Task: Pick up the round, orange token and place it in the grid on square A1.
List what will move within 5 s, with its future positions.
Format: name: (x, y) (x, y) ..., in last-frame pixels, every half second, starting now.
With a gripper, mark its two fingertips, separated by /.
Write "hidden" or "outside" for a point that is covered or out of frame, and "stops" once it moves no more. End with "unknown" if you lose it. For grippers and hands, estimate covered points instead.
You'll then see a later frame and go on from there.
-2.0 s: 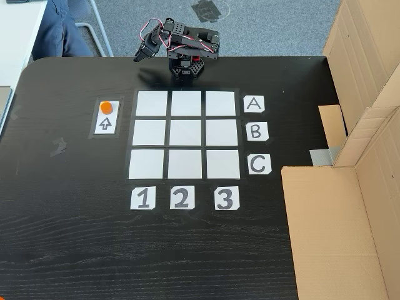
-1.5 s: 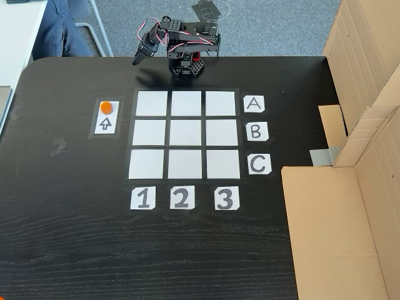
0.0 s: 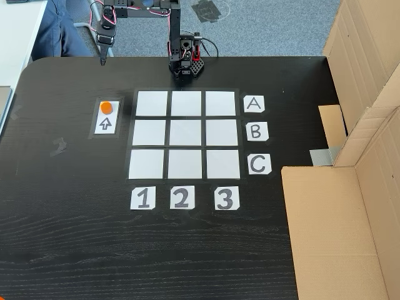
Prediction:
round orange token: (106, 108) (106, 108) (106, 108) (106, 108) (106, 108) (106, 108) (106, 108) (106, 108) (106, 108) (105, 105) (103, 99)
gripper: (105, 53)/(103, 64) (103, 70)/(103, 82) (104, 84)/(104, 96) (103, 93)/(104, 106) (106, 99)/(107, 112) (107, 103)/(108, 116) (107, 104)/(108, 117) (106, 105)/(107, 117) (106, 105)/(107, 115) (105, 106)/(106, 112) (104, 102)/(104, 109)

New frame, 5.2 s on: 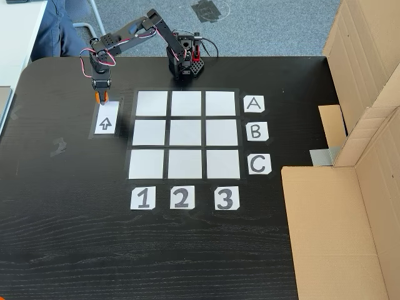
round orange token: (102, 97) (105, 78) (125, 70) (141, 78) (145, 89) (149, 95) (149, 97) stops
gripper: (103, 96)/(103, 103) (105, 78)/(106, 84) (125, 70)/(126, 76) (141, 79)/(143, 85) (146, 89)/(149, 95) (148, 95)/(151, 100) (147, 97)/(150, 103) (147, 97)/(150, 103) (149, 98)/(152, 104) (148, 99)/(154, 109) (142, 99)/(149, 112)

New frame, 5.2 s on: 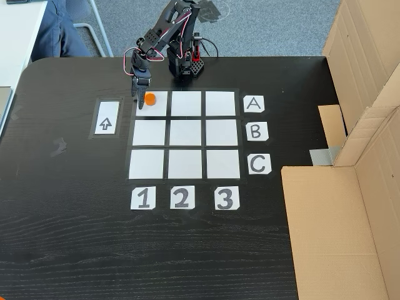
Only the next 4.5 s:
gripper: (134, 97)/(139, 111) (118, 83)/(120, 96) (107, 54)/(105, 63) (111, 34)/(108, 41) (122, 47)/(121, 49) (133, 56)/(133, 57) stops

